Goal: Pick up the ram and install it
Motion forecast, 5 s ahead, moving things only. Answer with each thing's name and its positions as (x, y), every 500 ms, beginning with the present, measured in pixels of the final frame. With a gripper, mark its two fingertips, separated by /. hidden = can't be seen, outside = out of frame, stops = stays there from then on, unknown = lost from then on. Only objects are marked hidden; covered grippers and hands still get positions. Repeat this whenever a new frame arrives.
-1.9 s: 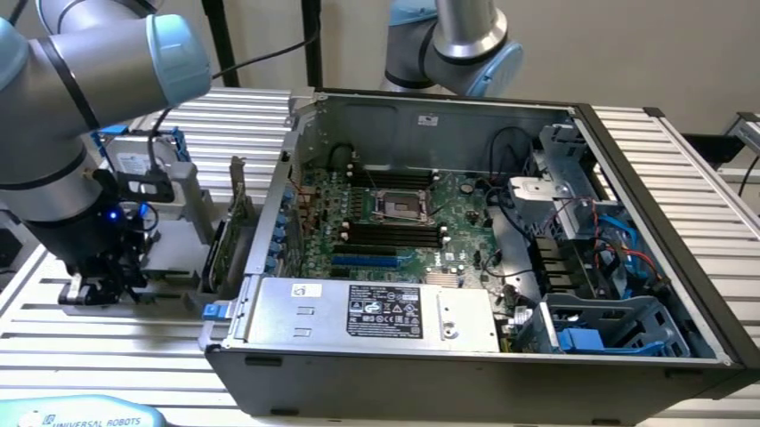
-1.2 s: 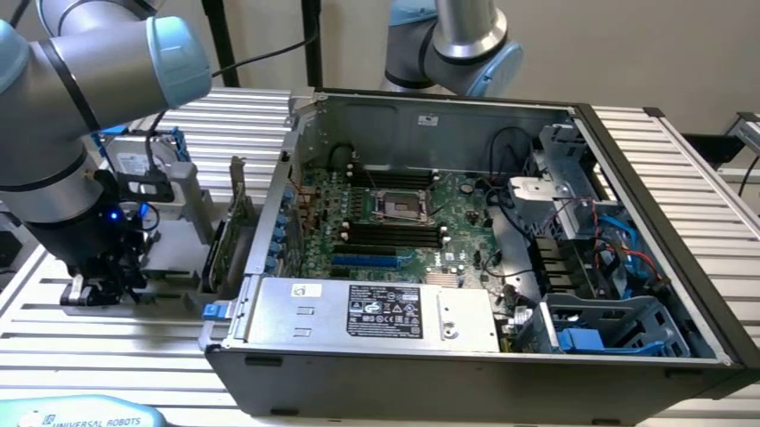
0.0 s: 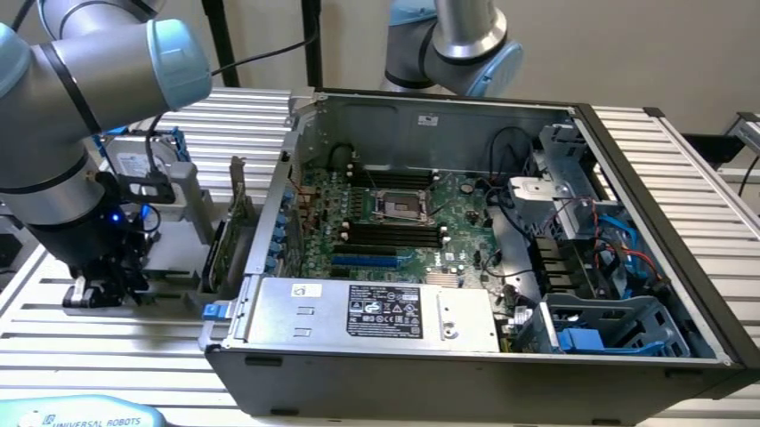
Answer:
green RAM stick: (132, 299) (132, 299) (132, 299) (132, 299) (132, 299) (132, 299) (132, 299) (132, 299) (128, 293) (122, 285) (115, 275)
gripper: (137, 290)/(130, 305) (137, 290)/(130, 305) (136, 294)/(132, 301) (135, 296)/(133, 299) (134, 297)/(133, 300) (134, 298)/(133, 300) (134, 298)/(133, 300) (133, 296)/(131, 299) (129, 291)/(127, 293) (122, 281)/(121, 284) (115, 270)/(113, 273)

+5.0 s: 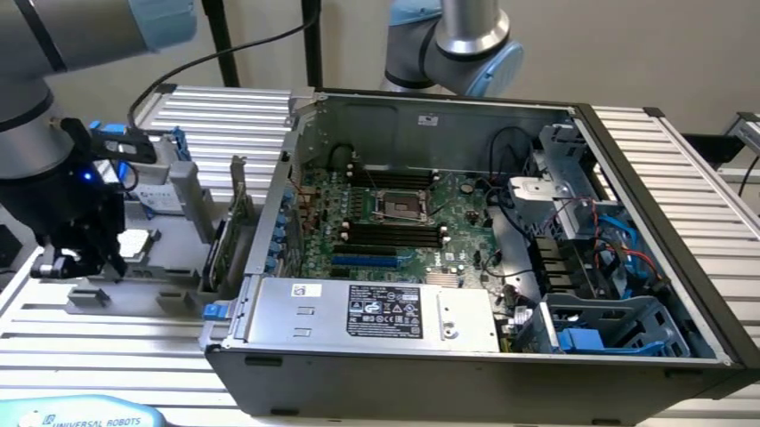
green RAM stick: (115, 275) (109, 261) (105, 248) (107, 235) (113, 222) (122, 210) (132, 197) (147, 187) (167, 182) (191, 180) (216, 179)
gripper: (115, 270)/(113, 273) (109, 258)/(107, 261) (107, 245)/(105, 248) (111, 232)/(110, 235) (121, 220)/(119, 222) (131, 207)/(130, 209) (144, 193)/(143, 196) (160, 183)/(158, 186) (182, 179)/(181, 182) (207, 177)/(206, 180) (232, 177)/(231, 180)

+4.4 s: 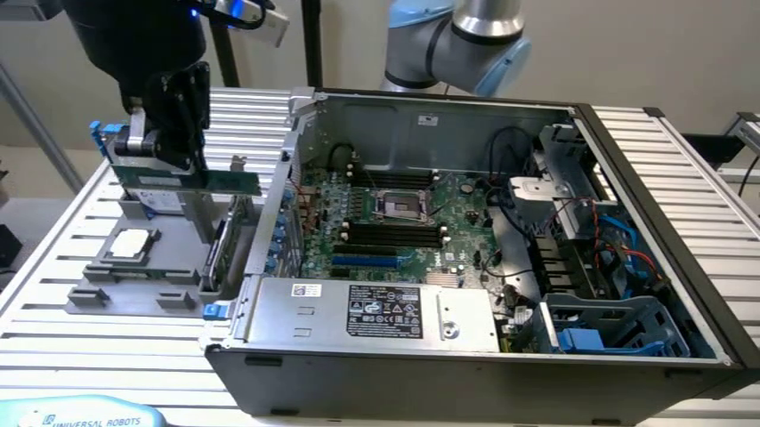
green RAM stick: (186, 180) (211, 180) (235, 178) (260, 177) (285, 175) (309, 173) (331, 171) (343, 166) (354, 161) (366, 157) (380, 157)
gripper: (202, 178)/(201, 180) (227, 177)/(226, 180) (251, 177)/(250, 179) (275, 176)/(274, 179) (299, 175)/(298, 178) (322, 173)/(322, 176) (344, 170)/(344, 173) (357, 166)/(357, 168) (365, 161)/(365, 163) (373, 157)/(373, 159) (381, 153)/(381, 155)

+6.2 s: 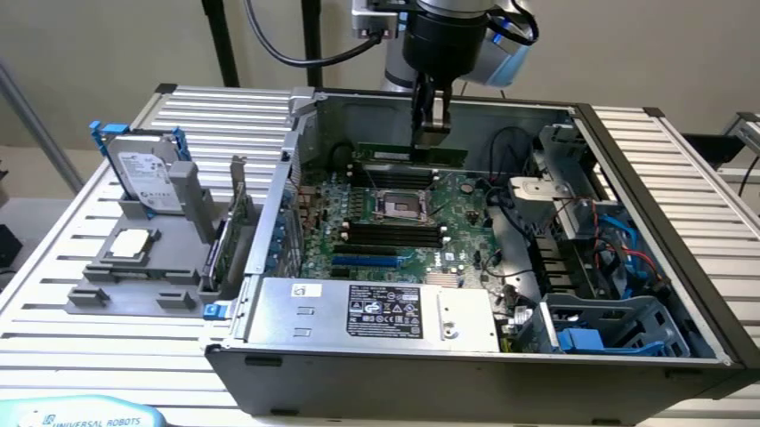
green RAM stick: (412, 155) (412, 155) (412, 155) (412, 156) (411, 159) (410, 166) (408, 173) (406, 179) (404, 186) (402, 192) (401, 197)
gripper: (417, 156)/(417, 158) (417, 156)/(417, 158) (417, 156)/(417, 158) (417, 156)/(417, 158) (417, 158)/(417, 160) (416, 166)/(416, 168) (416, 176)/(416, 178) (415, 183)/(415, 185) (409, 188)/(409, 190) (405, 192)/(405, 194) (404, 197)/(404, 199)

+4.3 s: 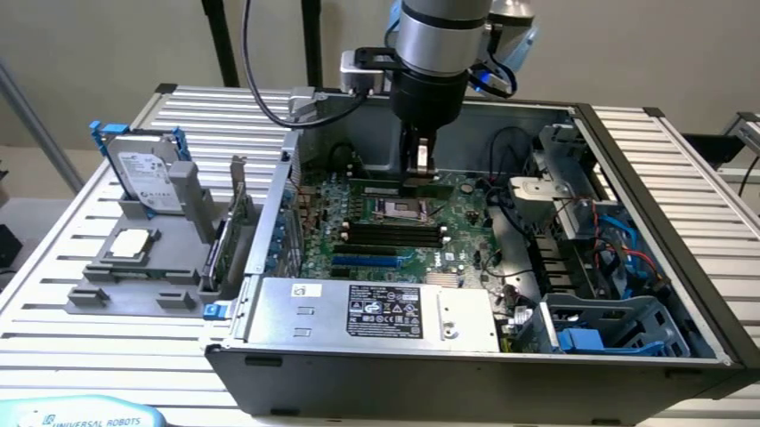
green RAM stick: (403, 190) (402, 195) (401, 200) (399, 205) (398, 210) (397, 215) (397, 221) (397, 224) (397, 227) stops
gripper: (405, 191)/(405, 193) (404, 195)/(404, 197) (403, 200)/(404, 202) (403, 205)/(403, 207) (403, 209)/(403, 211) (402, 214)/(402, 216) (402, 220)/(402, 222) (402, 225)/(402, 227) stops

